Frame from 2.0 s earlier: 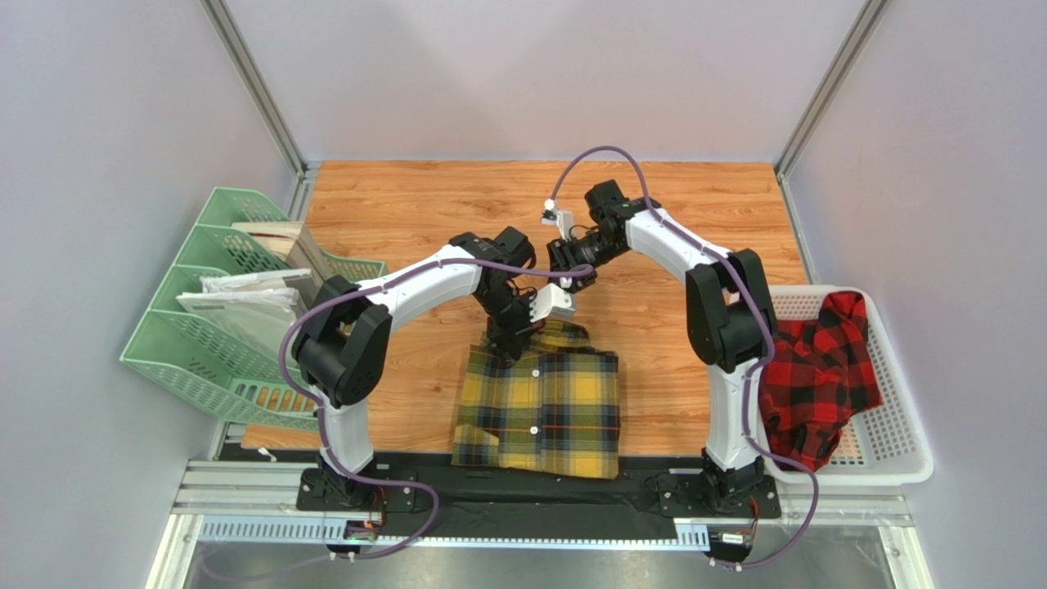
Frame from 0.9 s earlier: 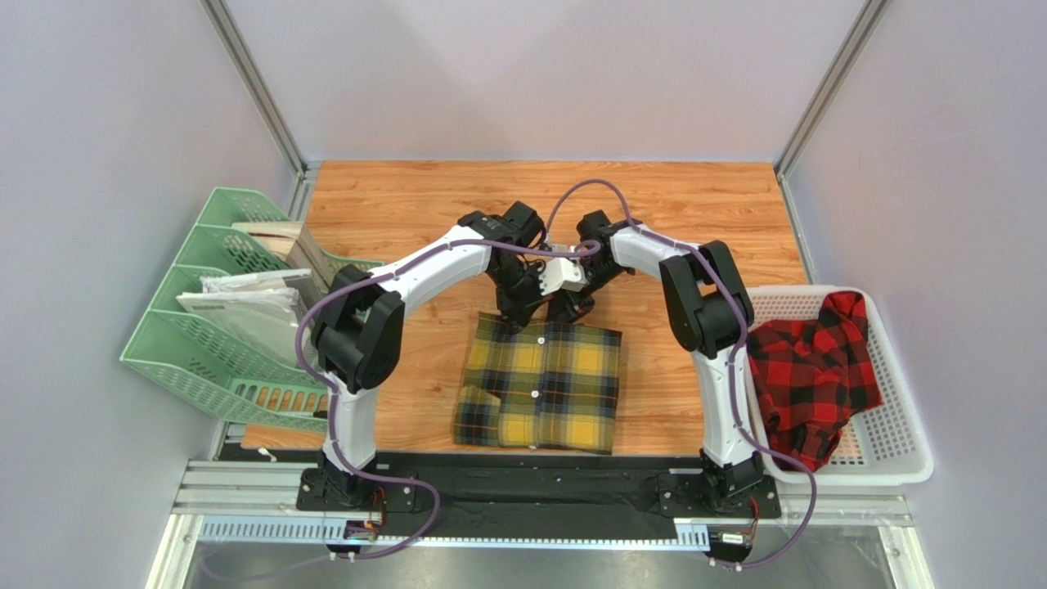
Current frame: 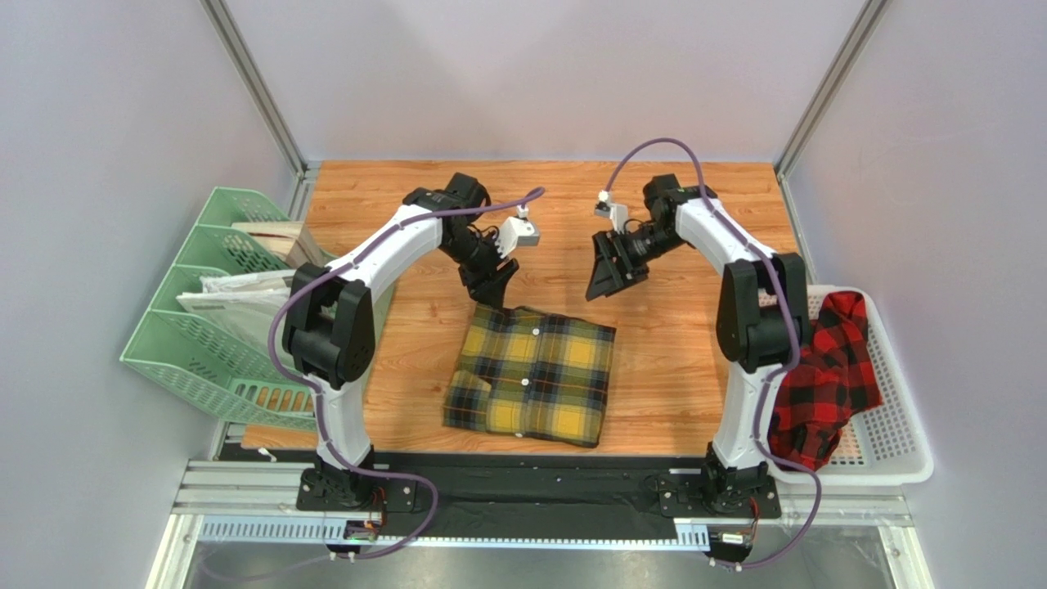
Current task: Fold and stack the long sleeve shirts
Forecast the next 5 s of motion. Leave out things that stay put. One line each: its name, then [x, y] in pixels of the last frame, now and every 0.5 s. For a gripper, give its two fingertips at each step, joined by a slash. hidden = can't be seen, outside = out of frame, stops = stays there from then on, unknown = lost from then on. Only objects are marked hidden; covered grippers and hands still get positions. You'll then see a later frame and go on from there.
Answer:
yellow plaid shirt: [532, 373] [532, 373] [540, 336] [540, 335] [541, 338] [542, 339] [542, 339] [542, 339] [542, 342] [566, 353] [566, 353]
robot's left gripper: [497, 292]/[503, 309] [489, 315]/[490, 318] [481, 284]/[485, 289] [512, 314]/[524, 332] [511, 385]/[526, 374] [493, 373]/[506, 371] [496, 398]/[512, 390] [508, 313]/[519, 321] [508, 317]/[525, 308] [487, 307]/[505, 309] [498, 302]/[515, 301]
robot's right gripper: [586, 299]/[603, 295] [598, 334]/[600, 333] [586, 290]/[597, 285] [567, 303]/[586, 298] [559, 370]/[576, 386] [570, 368]/[589, 377] [564, 390]/[584, 401] [558, 307]/[576, 315] [552, 289]/[571, 301] [547, 275]/[568, 264] [583, 333]/[603, 320]

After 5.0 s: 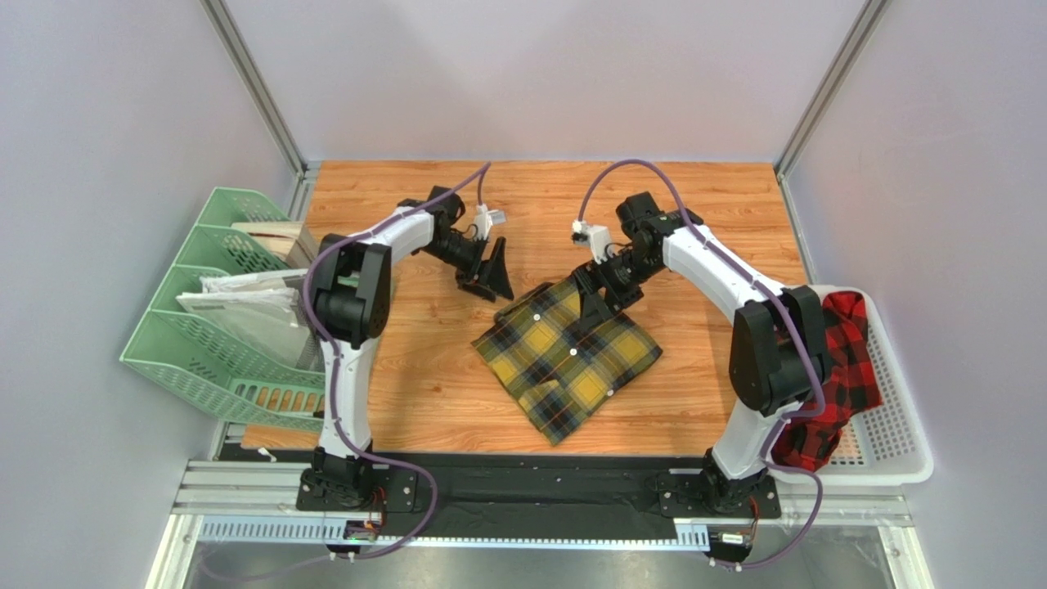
yellow plaid shirt: [566, 353] [566, 353] [566, 353] [563, 350] [506, 254] [524, 274] [524, 329] [523, 332] [522, 329] [518, 320] [518, 319]
robot's left gripper: [497, 299]/[514, 298] [514, 314]/[528, 308] [529, 317]/[542, 310] [536, 309]/[536, 309] [501, 215]/[501, 215] [531, 253]/[531, 253] [536, 341]/[542, 376] [521, 282]/[527, 302] [482, 351]/[483, 354] [513, 363]/[513, 366] [482, 327]/[482, 327]
robot's right gripper: [582, 330]/[602, 316] [586, 345]/[605, 335] [581, 340]/[600, 330] [577, 338]/[601, 327] [614, 310]/[641, 308] [624, 317]/[651, 318] [633, 324]/[659, 326] [605, 334]/[624, 338] [590, 372]/[590, 372] [585, 249]/[599, 246] [604, 331]/[616, 335]

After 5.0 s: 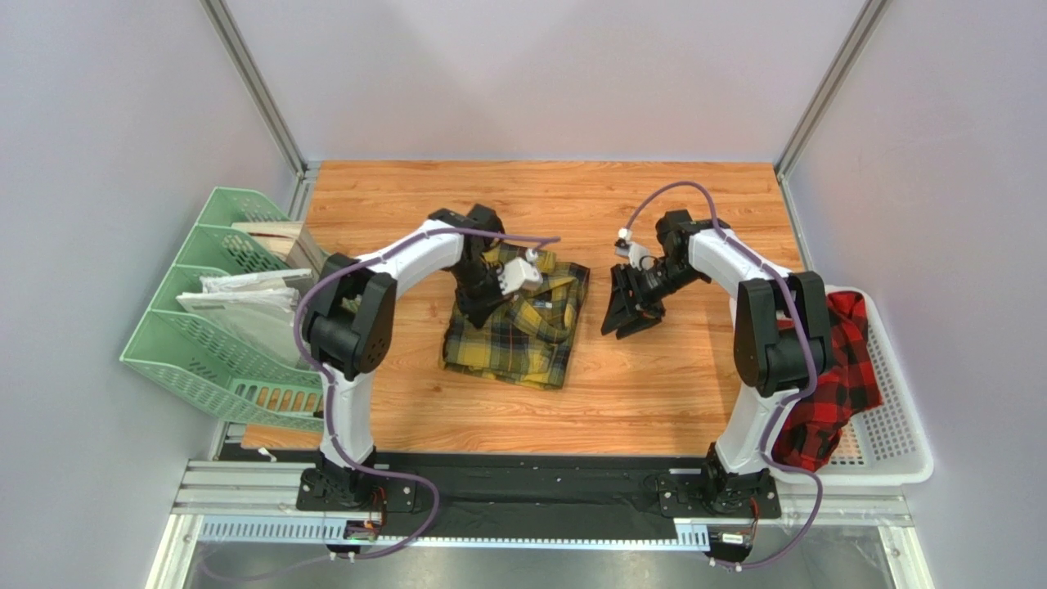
yellow plaid shirt: [517, 317] [533, 355] [533, 355] [542, 353] [542, 353] [542, 353] [542, 353] [545, 347] [545, 343] [551, 337] [560, 332]
robot's left gripper: [482, 327]/[482, 327] [559, 378]/[560, 381] [486, 321]/[488, 323] [501, 384]/[503, 387] [472, 318]/[482, 322] [467, 324]/[481, 327] [475, 326]/[477, 326] [482, 302]/[482, 302] [484, 303]/[484, 303] [499, 280]/[499, 280] [498, 291]/[502, 292]
robot's right gripper: [604, 331]/[616, 335] [610, 313]/[624, 318] [610, 341]/[613, 341] [589, 291]/[596, 288] [598, 295]/[610, 290] [591, 316]/[606, 311] [595, 317]/[595, 317] [611, 305]/[611, 305] [611, 316]/[611, 316] [621, 301]/[621, 301] [625, 309]/[627, 309]

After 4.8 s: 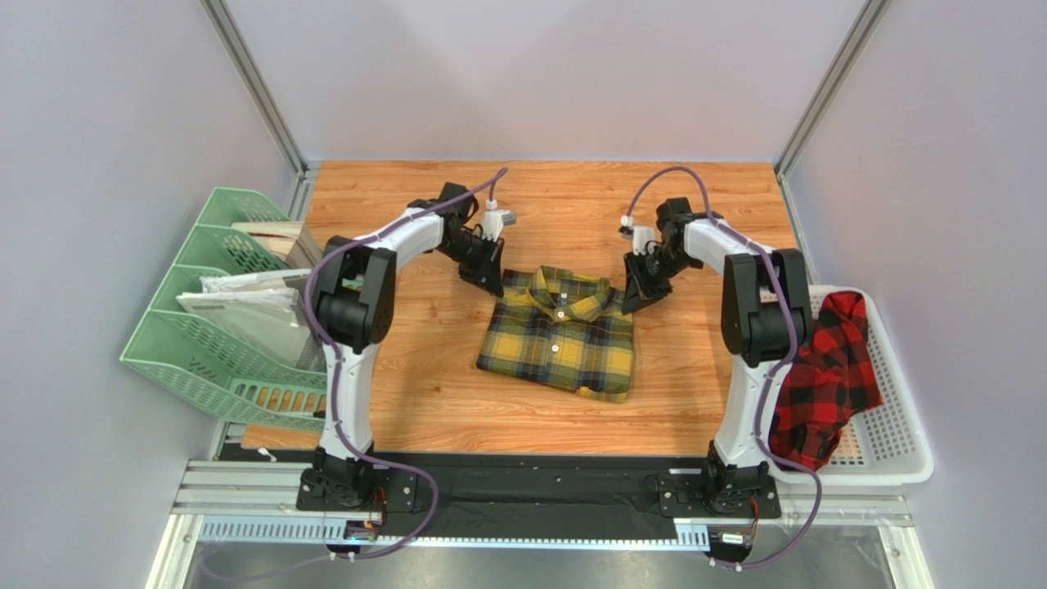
yellow plaid shirt: [560, 332] [560, 332] [560, 332] [559, 319] [558, 309] [575, 294] [653, 245] [702, 238] [734, 235] stops
robot's left gripper: [502, 295]/[502, 295] [480, 302]/[491, 305] [502, 368]/[506, 369] [510, 365]/[516, 362] [475, 259]/[504, 276] [441, 240]/[477, 254] [433, 252]/[467, 267] [431, 261]/[464, 277] [430, 273]/[462, 289] [434, 196]/[468, 213] [442, 241]/[475, 254]
robot's right gripper: [626, 312]/[626, 312] [624, 293]/[641, 290] [568, 336]/[572, 335] [578, 342]/[583, 342] [571, 294]/[606, 279] [534, 329]/[572, 312] [631, 268]/[667, 258] [699, 263]/[733, 251] [721, 257]/[757, 245] [721, 186]/[763, 173] [602, 283]/[637, 265]

